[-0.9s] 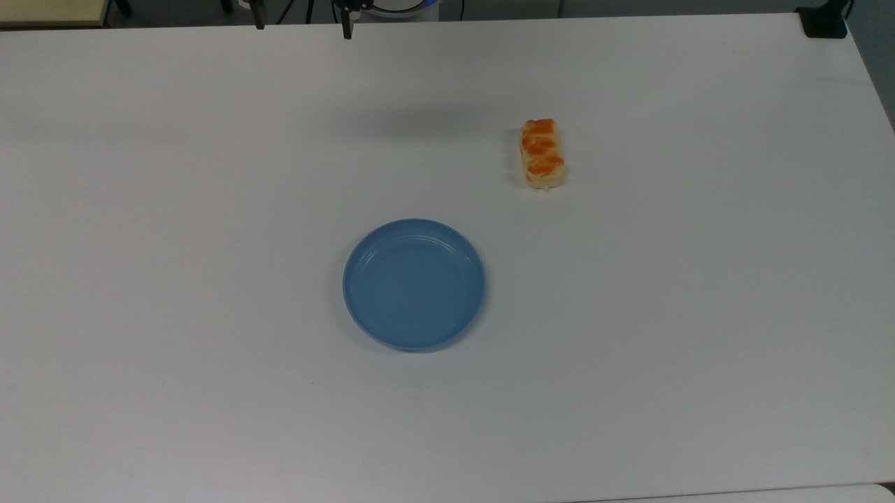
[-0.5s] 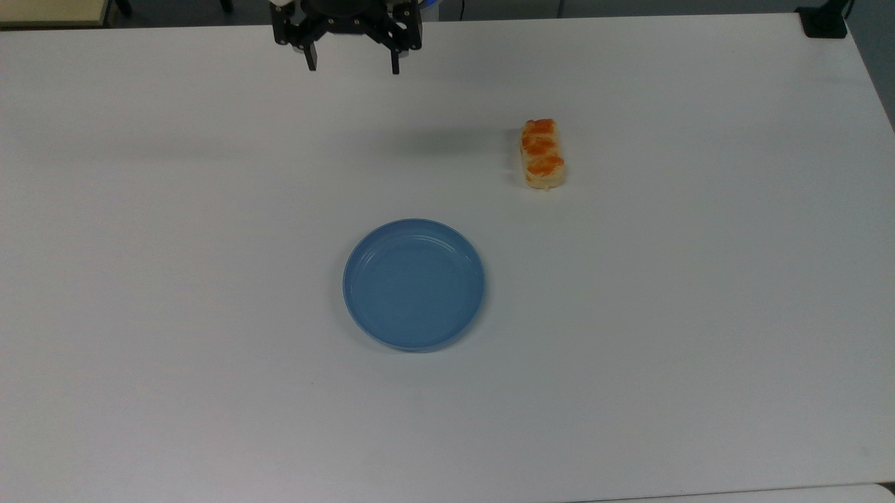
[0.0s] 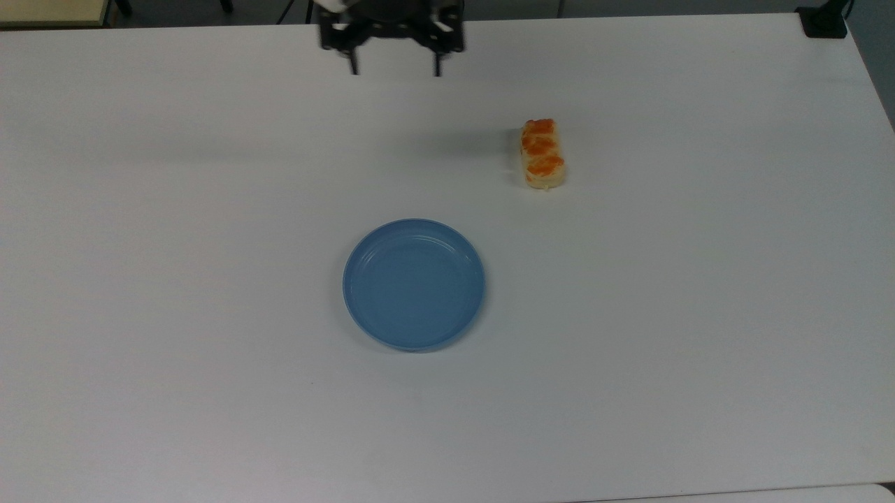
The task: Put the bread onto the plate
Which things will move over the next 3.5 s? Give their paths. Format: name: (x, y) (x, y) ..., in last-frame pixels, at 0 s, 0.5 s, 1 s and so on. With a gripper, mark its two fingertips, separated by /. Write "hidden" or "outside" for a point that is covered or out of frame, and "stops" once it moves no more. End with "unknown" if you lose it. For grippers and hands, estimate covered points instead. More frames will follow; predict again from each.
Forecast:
golden bread roll: (543, 154) (543, 154) (543, 154) (545, 147) (532, 131) (452, 162) (400, 263) (404, 289)
gripper: (360, 74)/(435, 77) (500, 127)/(564, 128) (518, 141)/(574, 138) (527, 159)/(566, 157) (535, 122)/(555, 121) (427, 173)/(451, 173) (388, 266)/(413, 269) (381, 279)/(438, 288)

